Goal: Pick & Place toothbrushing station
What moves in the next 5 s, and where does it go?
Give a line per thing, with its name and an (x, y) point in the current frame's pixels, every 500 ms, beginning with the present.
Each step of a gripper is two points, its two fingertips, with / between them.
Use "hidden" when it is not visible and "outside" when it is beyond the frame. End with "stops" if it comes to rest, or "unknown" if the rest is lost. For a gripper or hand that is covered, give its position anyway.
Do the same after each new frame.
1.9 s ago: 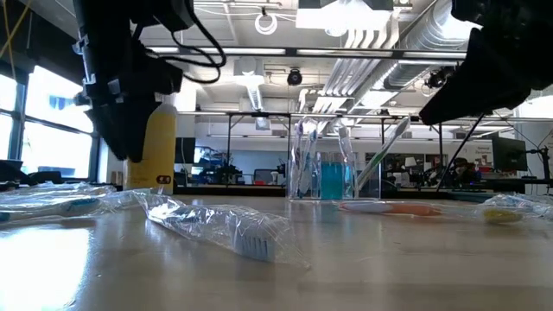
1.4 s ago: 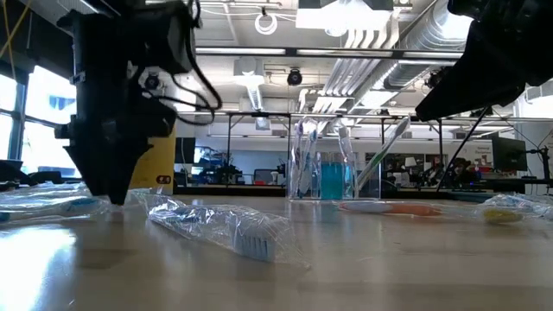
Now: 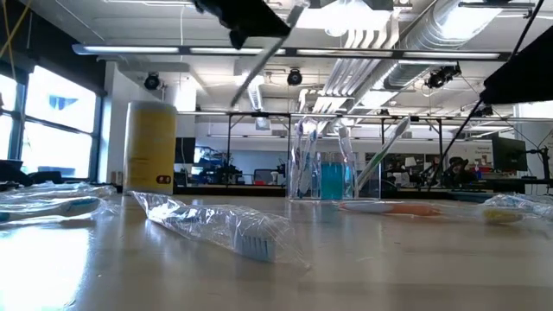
wrapped pale green toothbrush: (268, 54) (300, 85) (301, 118) (304, 143) (306, 152) stops
robot's left gripper: (288, 35)/(288, 35) (308, 50)/(308, 50) (301, 86)/(301, 86) (307, 120)/(307, 120) (310, 137)/(310, 137) (310, 132)/(312, 128) (307, 119)/(310, 113) (300, 97)/(303, 92) (270, 123)/(272, 122) (245, 130)/(248, 130) (248, 127)/(250, 127)
robot's right gripper: (482, 88)/(479, 97) (472, 62)/(470, 74) (467, 75)/(466, 87) (470, 75)/(469, 88) (471, 75)/(470, 88) (473, 77)/(471, 89) (475, 77)/(472, 89) (472, 9)/(466, 24) (416, 80)/(442, 109) (444, 141)/(474, 146) (469, 162)/(500, 160)

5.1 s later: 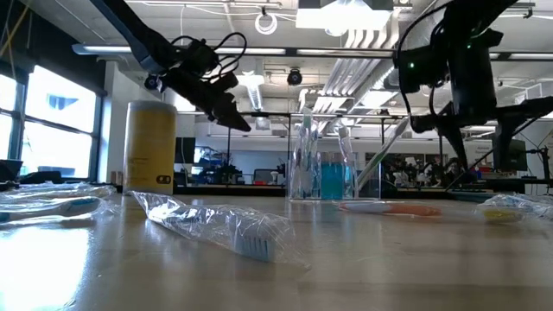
wrapped blue toothbrush: (480, 198) (480, 198) (484, 200) (485, 174) (486, 149) (479, 124) (439, 101) (426, 99) (417, 111) (387, 111) (356, 131)
wrapped green and white toothbrush: (380, 155) (381, 156) (383, 159) (382, 157) (382, 156) (382, 155) (382, 155) (382, 155) (379, 154) (369, 152) (356, 153)
robot's left gripper: (247, 128)/(250, 128) (246, 131)/(248, 130) (244, 134)/(246, 134) (244, 134)/(246, 134) (242, 136)/(244, 135) (256, 109)/(251, 100) (285, 99)/(276, 85) (311, 57)/(308, 39) (309, 53)/(311, 31) (306, 51)/(307, 28) (301, 38)/(300, 11)
robot's right gripper: (472, 169)/(503, 167) (469, 197)/(499, 195) (474, 207)/(503, 203) (481, 206)/(483, 206) (501, 179)/(503, 179) (475, 121)/(477, 121) (414, 70)/(415, 71) (420, 94)/(421, 94) (424, 107)/(425, 107) (382, 104)/(383, 104) (350, 119)/(351, 119)

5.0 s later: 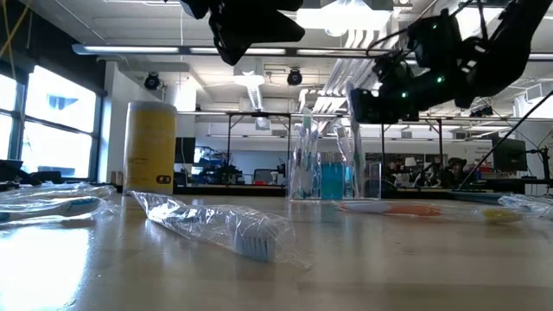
wrapped blue toothbrush: (356, 131) (353, 155) stops
robot's left gripper: (301, 38)/(300, 11) (302, 41)/(301, 15) (300, 44)/(299, 18) (298, 47)/(296, 23) (297, 47)/(295, 24) (293, 53)/(289, 34) (297, 49)/(286, 39) (290, 58)/(280, 47) (281, 70)/(272, 55) stops
robot's right gripper: (350, 119)/(351, 119) (347, 150)/(349, 150) (344, 151)/(354, 147) (371, 109)/(387, 100) (401, 50)/(417, 50) outside/(473, 2) outside outside outside outside outside

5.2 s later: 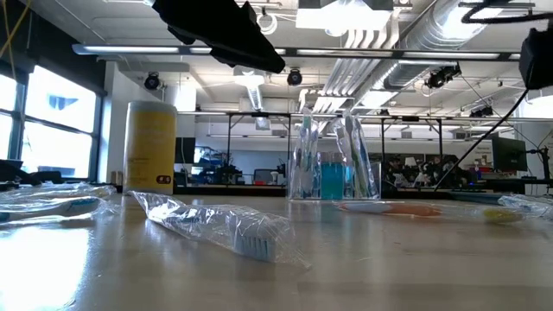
wrapped green toothbrush: (537, 206) (537, 206) (537, 206) (537, 206) (537, 206) (538, 206) (538, 206) (538, 192) (513, 122) (423, 48) (414, 32)
robot's left gripper: (281, 70)/(271, 58) (275, 78)/(265, 66) (272, 80)/(262, 68) (272, 81)/(262, 69) (271, 82)/(261, 70) (272, 82)/(261, 70) (272, 81)/(262, 70) (272, 81)/(262, 70) (268, 84)/(263, 66) (258, 99)/(249, 76) (264, 104)/(261, 83)
robot's right gripper: outside outside/(547, 98) (547, 42)/(525, 80) outside outside outside outside outside (534, 133)/(534, 133) (414, 37)/(415, 37) (403, 6)/(403, 6)

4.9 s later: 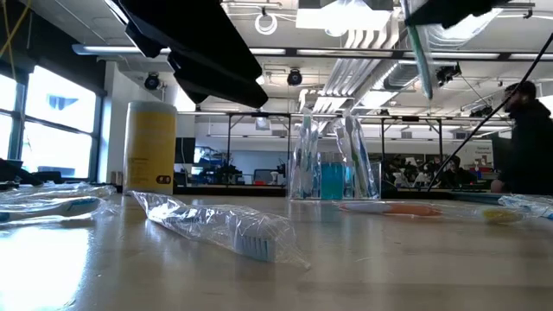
wrapped green toothbrush: (416, 38) (406, 9) (316, 3) (358, 24) (369, 84) (363, 132) (363, 151) stops
robot's left gripper: (261, 103)/(255, 80) (266, 106)/(265, 87) (262, 106)/(261, 83) (252, 95)/(248, 70) (263, 96)/(265, 74) (263, 96)/(265, 75) (259, 101)/(259, 82) (255, 102)/(254, 85) (175, 103)/(173, 85) (95, 145)/(94, 137) (48, 173)/(44, 170)
robot's right gripper: (407, 22)/(407, 22) outside outside outside (369, 70)/(369, 70) (355, 114)/(356, 114) (354, 138)/(357, 139) (350, 117)/(364, 121) (381, 23)/(375, 45) outside/(404, 25) outside/(402, 43)

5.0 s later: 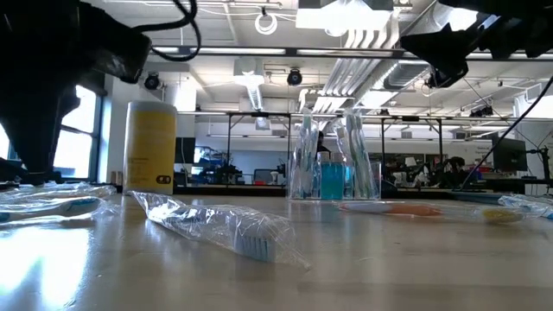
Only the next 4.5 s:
wrapped blue and white toothbrush: (41, 211) (41, 211) (45, 211) (50, 189) (92, 126) (269, 41) (293, 85) (295, 125) (297, 150) (296, 154)
robot's left gripper: (48, 173)/(44, 170) (59, 175)/(61, 173) (24, 227)/(23, 237) (18, 241)/(17, 242) (106, 116)/(106, 116) (284, 14)/(284, 14) (296, 67)/(296, 67) (300, 104)/(300, 104) (300, 133)/(300, 133) (298, 142)/(300, 139)
robot's right gripper: outside/(402, 43) (441, 5)/(402, 48) outside/(422, 32) outside/(438, 31) (541, 39)/(467, 100) outside/(449, 69) (505, 12)/(436, 75) (474, 19)/(426, 79) (485, 17)/(428, 76) (453, 32)/(411, 82)

